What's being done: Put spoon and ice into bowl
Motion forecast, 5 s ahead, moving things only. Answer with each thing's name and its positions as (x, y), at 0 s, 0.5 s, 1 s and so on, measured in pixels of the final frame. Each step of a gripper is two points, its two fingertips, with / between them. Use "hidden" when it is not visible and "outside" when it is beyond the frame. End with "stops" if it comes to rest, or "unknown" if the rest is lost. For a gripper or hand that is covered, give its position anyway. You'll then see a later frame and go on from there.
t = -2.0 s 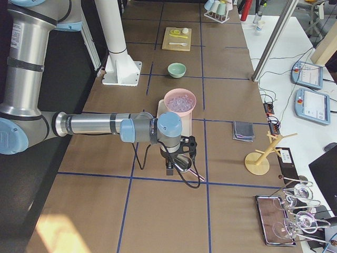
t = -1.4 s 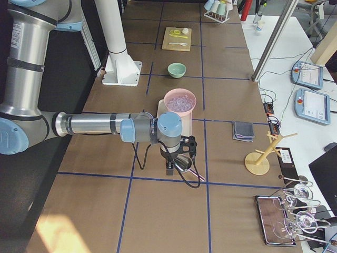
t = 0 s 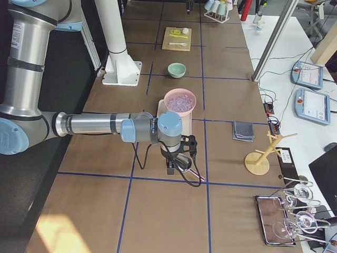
white plastic spoon: (179, 44) (179, 44) (179, 44) (179, 44) (179, 44) (179, 44) (179, 46) (179, 49) (178, 52) (174, 58) (173, 64)
robot's left gripper: (190, 11)/(187, 15) (184, 25)/(183, 30) (179, 36)/(177, 41) (178, 40)/(176, 46) (178, 42)/(176, 47) (177, 44)/(177, 46) (177, 44)/(177, 45) (180, 47)/(179, 48) (177, 53)/(176, 54) (172, 59)/(171, 60) (175, 64)/(173, 65)

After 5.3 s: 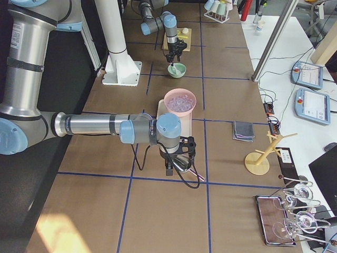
robot's left gripper: (178, 62)/(172, 67) (179, 56)/(171, 62) (184, 38)/(178, 43) (189, 15)/(185, 20) outside/(183, 0) outside stops
robot's right gripper: (169, 154)/(169, 172) (170, 153)/(172, 171) (173, 151)/(175, 168) (175, 144)/(178, 161) (185, 128)/(189, 144) (188, 106)/(192, 120) (186, 92)/(190, 104) (179, 94)/(185, 104) (176, 97)/(181, 106) (176, 99)/(180, 106) (177, 101)/(178, 104)

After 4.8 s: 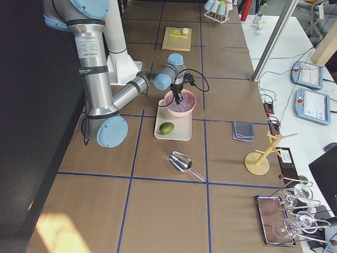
clear ice cube: (179, 103) (180, 99) (179, 88) (178, 76) (177, 69) (176, 70) (177, 72) hidden hidden hidden hidden
robot's right gripper: (177, 101)/(178, 104) (178, 98)/(179, 101) (181, 82)/(180, 85) (177, 71)/(176, 73) (178, 66)/(177, 68) (178, 68)/(177, 70) (179, 65)/(176, 71) (188, 63)/(185, 70) (206, 68)/(206, 77) (215, 94)/(219, 106) (203, 129)/(207, 144)

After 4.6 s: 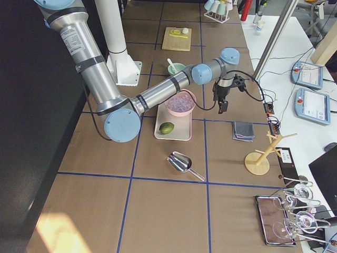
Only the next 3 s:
robot's right gripper: (215, 101)/(219, 113) (197, 136)/(201, 152) (178, 154)/(179, 172) (175, 157)/(176, 174) stops

